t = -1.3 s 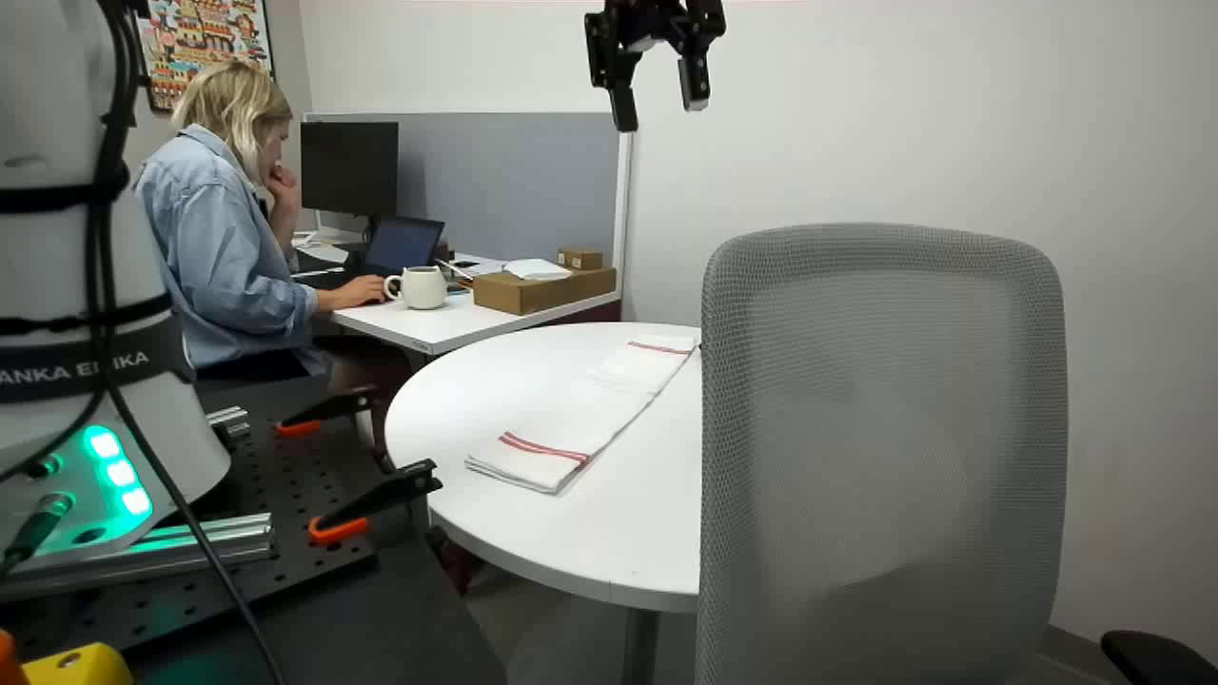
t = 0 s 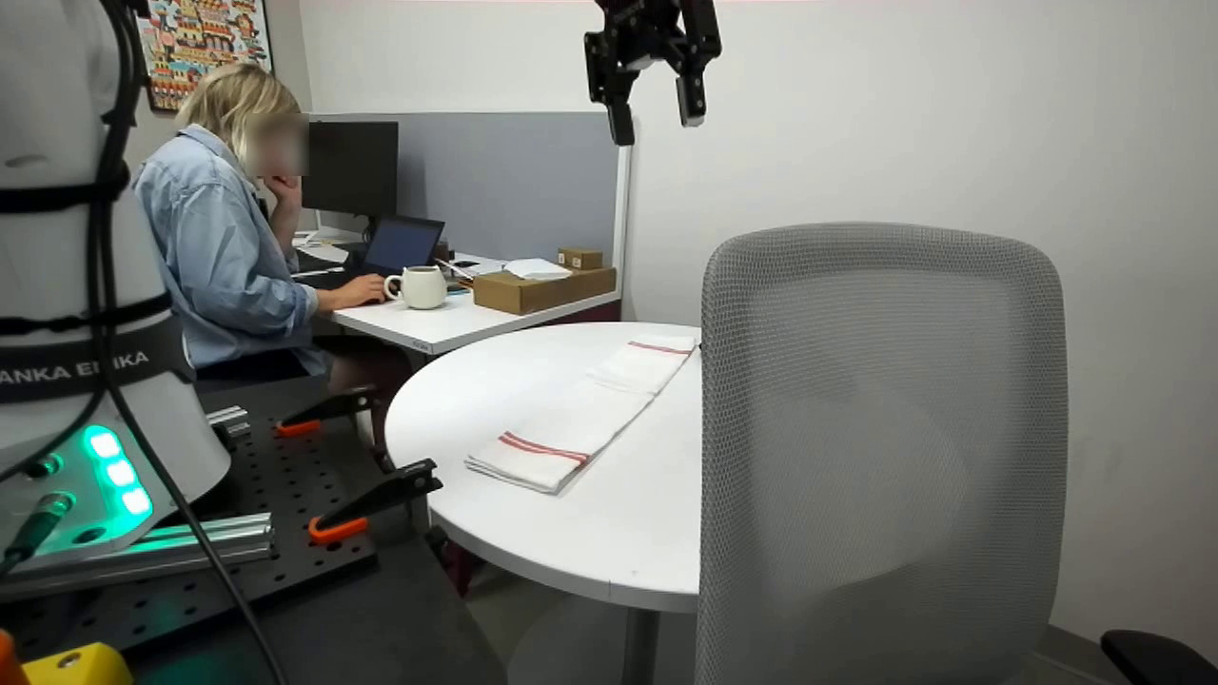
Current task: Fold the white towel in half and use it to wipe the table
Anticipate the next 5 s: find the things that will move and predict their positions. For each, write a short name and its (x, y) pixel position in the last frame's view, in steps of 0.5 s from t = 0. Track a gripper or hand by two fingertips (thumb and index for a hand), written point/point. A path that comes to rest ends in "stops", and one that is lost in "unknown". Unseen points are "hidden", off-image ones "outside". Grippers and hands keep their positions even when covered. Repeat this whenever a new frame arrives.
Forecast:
human hand on the left: (268, 183)/(278, 173) (289, 207)/(301, 198) (310, 231)/(323, 224) (330, 254)/(345, 248) (335, 262)/(349, 260) (349, 272)/(368, 270) (349, 273)/(369, 272) (340, 267)/(357, 265) (337, 268)/(352, 266) (333, 270)/(348, 268) (318, 240)/(331, 236)
gripper: (697, 131)/(633, 150) (704, 152)/(646, 167) (703, 155)/(665, 165) (663, 165)/(645, 163) (649, 178)/(644, 177) (635, 210)/(645, 205) (640, 255)/(654, 244) (655, 326)/(669, 315) (665, 343)/(676, 329) (664, 305)/(670, 291) (665, 307)/(669, 293)

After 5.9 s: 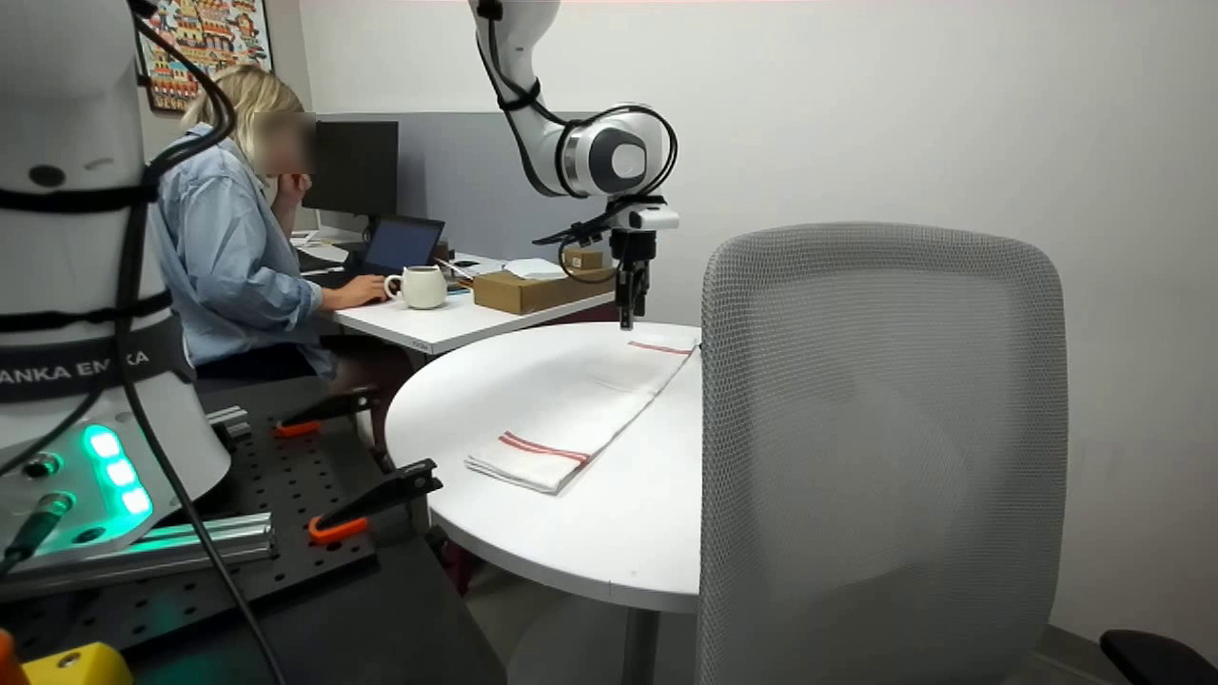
white towel with red stripes: (582, 411) (582, 411) (582, 411) (582, 410) (601, 382) (630, 342) (647, 303) (658, 248) (635, 222) (603, 247) (526, 318)
gripper: (627, 329)/(638, 315) (609, 358)/(622, 343) (599, 385)/(611, 371) (601, 394)/(609, 386) (615, 368)/(615, 367) (637, 284)/(637, 283) (644, 226)/(644, 225) (655, 163)/(655, 162) (634, 118)/(633, 117) (596, 152)/(595, 151) (515, 232)/(515, 231)

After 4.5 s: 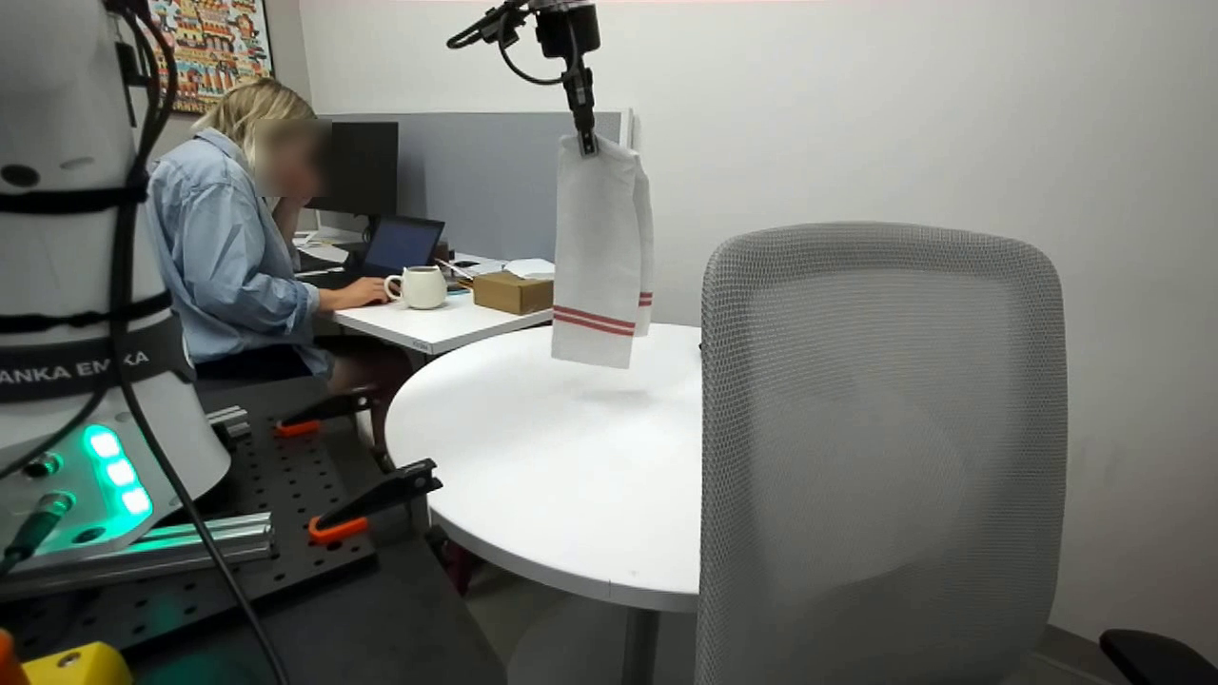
white towel with red stripes: (601, 249) (521, 322) (506, 346) (513, 361) (553, 380) (560, 400) (540, 407) (521, 414) (506, 419) stops
human hand on the left: (295, 183)/(304, 166) (295, 183)/(304, 166) (295, 183)/(304, 166) (295, 183)/(304, 166) (295, 183)/(304, 166) (295, 183)/(304, 166) (295, 183)/(304, 166) (295, 183)/(304, 166) (295, 183)/(304, 166) (282, 186)/(290, 172) (267, 184)/(273, 171)
gripper: (591, 158)/(591, 157) (511, 236)/(511, 235) (501, 279)/(500, 279) (515, 307)/(513, 307) (592, 336)/(589, 337) (574, 362)/(572, 362) (516, 369)/(514, 369) (488, 383)/(472, 379) (509, 366)/(472, 356) (540, 346)/(494, 337) (540, 363)/(493, 358)

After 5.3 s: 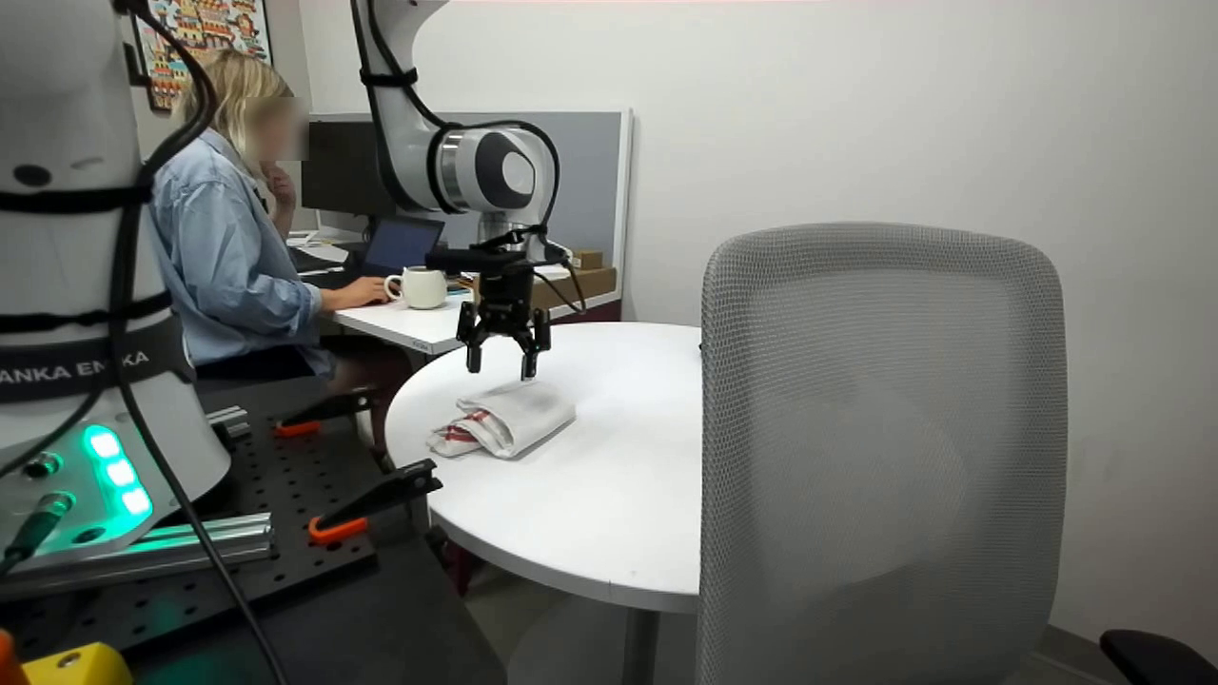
white towel with red stripes: (506, 419) (506, 420) (506, 420) (533, 417) (569, 408) (607, 402) (649, 429) (582, 423) (603, 403) (649, 402) (657, 426)
gripper: (527, 380)/(478, 373) (504, 406)/(453, 396) (497, 430)/(467, 422) (520, 430)/(498, 424) (531, 421)/(526, 419) (585, 411)/(581, 410) (638, 442)/(635, 440) (542, 433)/(539, 430) (532, 401)/(529, 399) (632, 410)/(629, 407) (631, 438)/(628, 435)

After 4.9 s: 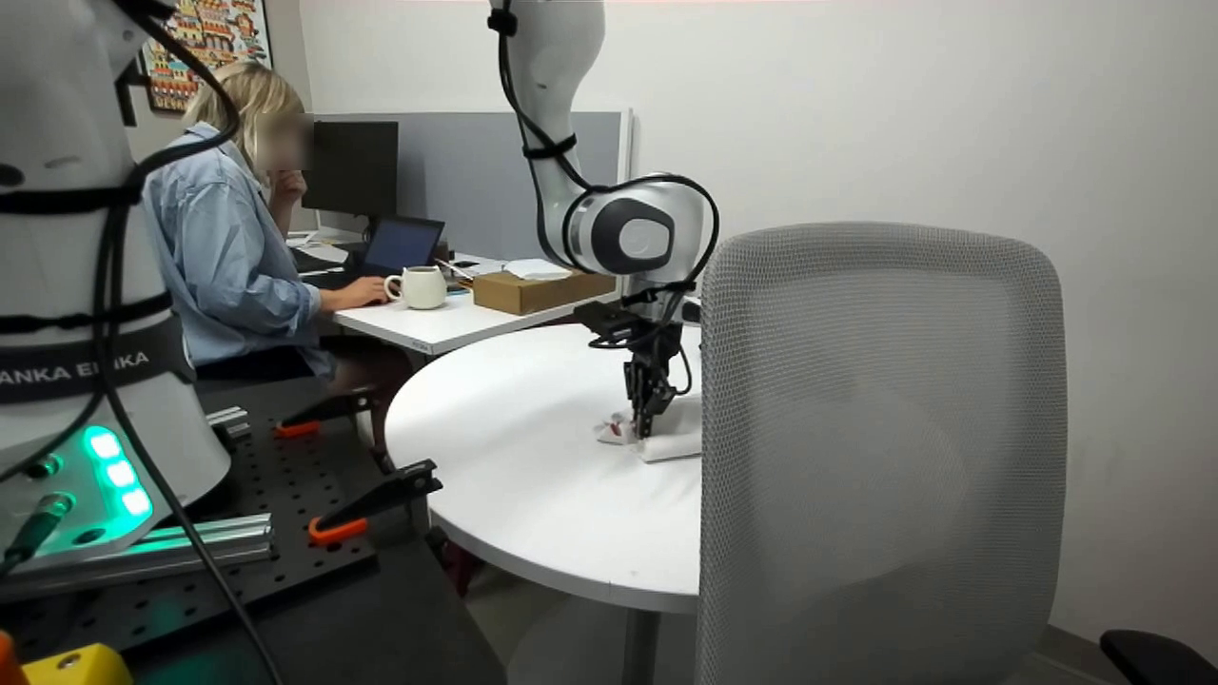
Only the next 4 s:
white towel with red stripes: (672, 428) (588, 412) (627, 386) (699, 412) (616, 419) (547, 401) (607, 408) (625, 411) (626, 411)
human hand on the left: (280, 179)/(289, 167) (280, 179)/(289, 167) (280, 179)/(289, 167) (280, 177)/(290, 166) (288, 155)/(298, 140) (268, 196)/(276, 185) (261, 190)/(267, 177) (270, 181)/(277, 167) (270, 183)/(278, 171)
gripper: (643, 436)/(640, 433) (538, 415)/(535, 413) (592, 389)/(590, 387) (675, 420)/(673, 418) (594, 432)/(592, 429) (514, 407)/(511, 404) (579, 412)/(575, 409) (607, 394)/(593, 382) (616, 301)/(595, 288)

